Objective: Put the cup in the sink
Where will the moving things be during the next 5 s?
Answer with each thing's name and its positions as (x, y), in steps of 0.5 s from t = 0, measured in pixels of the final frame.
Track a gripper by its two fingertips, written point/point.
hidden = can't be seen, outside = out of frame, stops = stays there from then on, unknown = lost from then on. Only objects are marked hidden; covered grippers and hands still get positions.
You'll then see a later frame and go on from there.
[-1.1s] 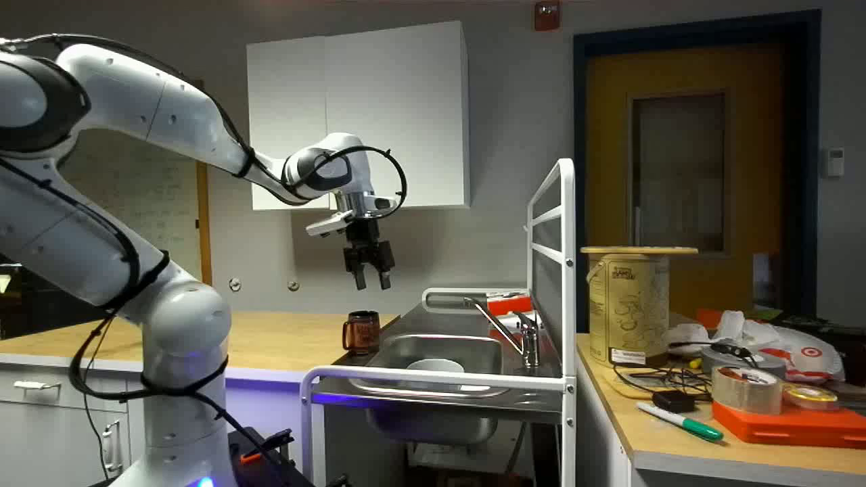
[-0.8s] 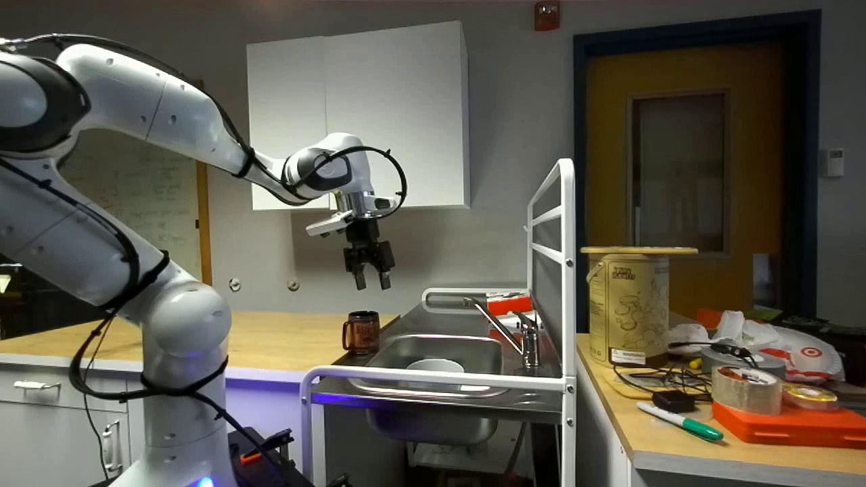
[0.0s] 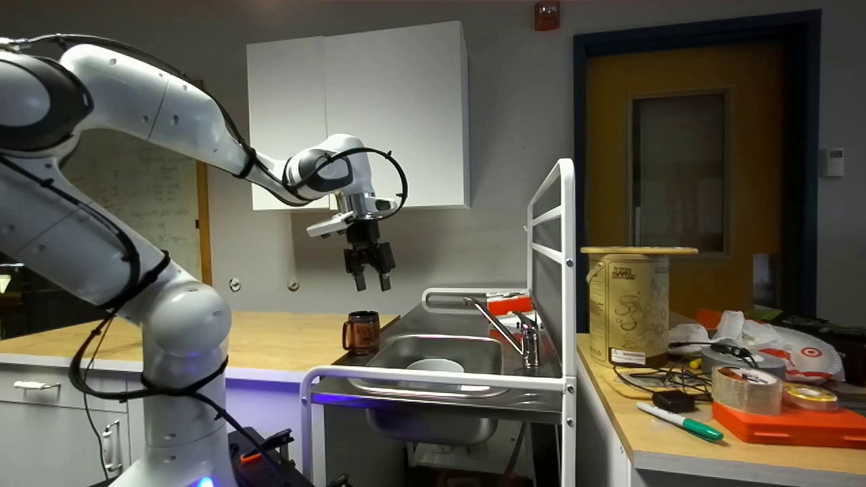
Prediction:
brown mug: (361, 333) (361, 333) (361, 333) (361, 333) (361, 333) (362, 333) (363, 332) (374, 328) (399, 324) (414, 341) (419, 366)
gripper: (387, 289)/(364, 290) (391, 302)/(367, 302) (397, 311)/(372, 312) (403, 311)/(378, 311) (394, 315)/(369, 314) (386, 320)/(370, 320) (380, 320)/(377, 320) (388, 318)/(385, 317) (413, 311)/(411, 310) (426, 331)/(424, 331) (430, 357)/(428, 356)

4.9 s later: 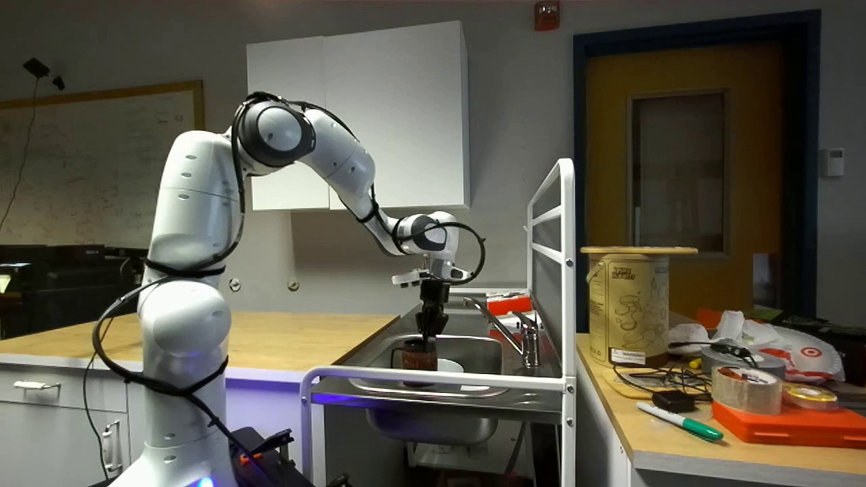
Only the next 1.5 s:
brown mug: (417, 361) (424, 379) (429, 386) (429, 399)
gripper: (429, 352)/(427, 351) (436, 367)/(435, 367) (442, 375)/(440, 375) (448, 370)/(441, 368)

